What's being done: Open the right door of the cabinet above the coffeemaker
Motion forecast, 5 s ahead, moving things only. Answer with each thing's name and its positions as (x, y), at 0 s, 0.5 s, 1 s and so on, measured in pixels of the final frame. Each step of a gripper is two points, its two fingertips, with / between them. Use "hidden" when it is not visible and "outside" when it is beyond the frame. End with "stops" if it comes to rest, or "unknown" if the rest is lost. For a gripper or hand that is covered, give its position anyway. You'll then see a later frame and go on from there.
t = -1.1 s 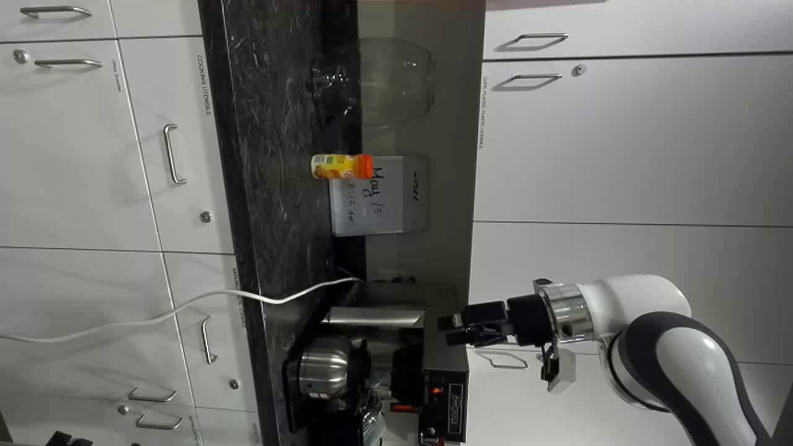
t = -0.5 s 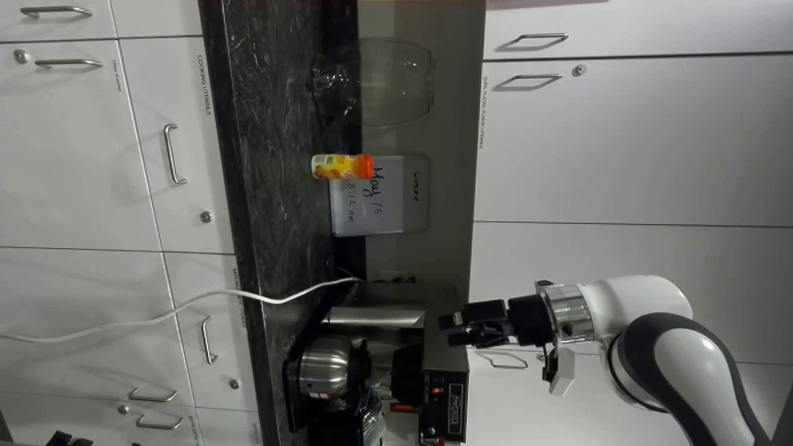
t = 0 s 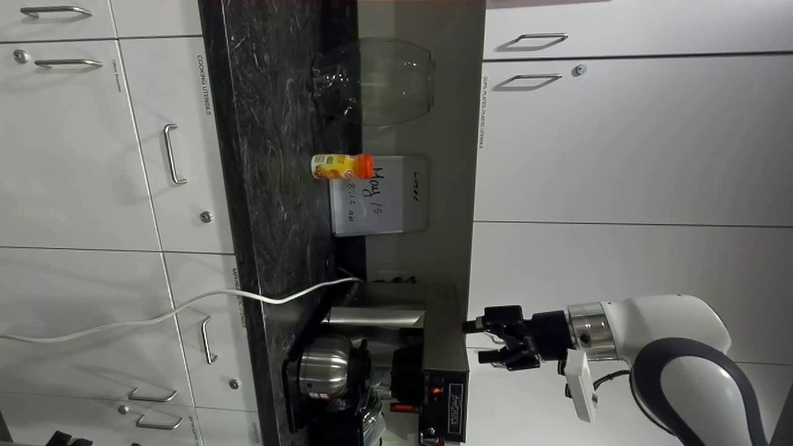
gripper: (478, 355)/(464, 328) (512, 371)/(496, 338) (536, 395)/(517, 359) (535, 394)/(517, 358) (542, 410)/(523, 375) (548, 413)/(530, 381) (539, 409)/(524, 379) (537, 408)/(522, 378) (535, 404)/(523, 373) (531, 395)/(520, 365) (527, 390)/(517, 361)

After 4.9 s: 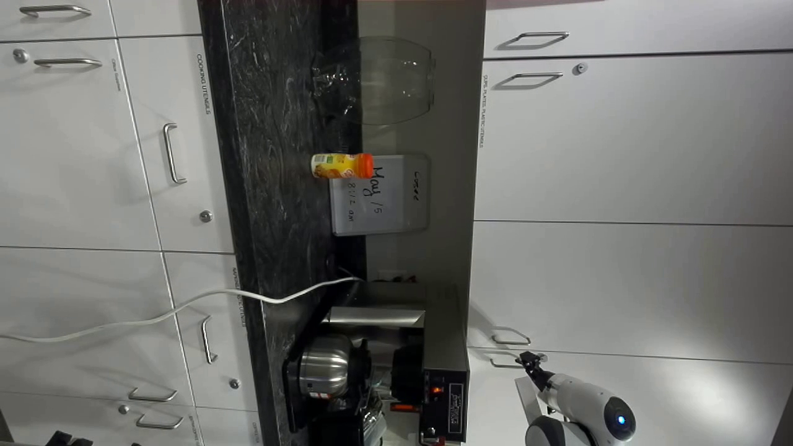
white cabinet door with metal handle: (629, 403) (629, 403) (629, 403) (631, 407) (632, 421) (632, 429) (632, 432) (632, 435) (632, 435) (632, 430) (632, 422)
gripper: (528, 391)/(518, 362) (522, 387)/(514, 364) (517, 371)/(515, 364) (519, 382)/(517, 377) (526, 418)/(524, 411) outside/(527, 426) outside/(531, 444) outside/(533, 440) outside/(551, 430) outside/(566, 413) (560, 396)/(550, 386)

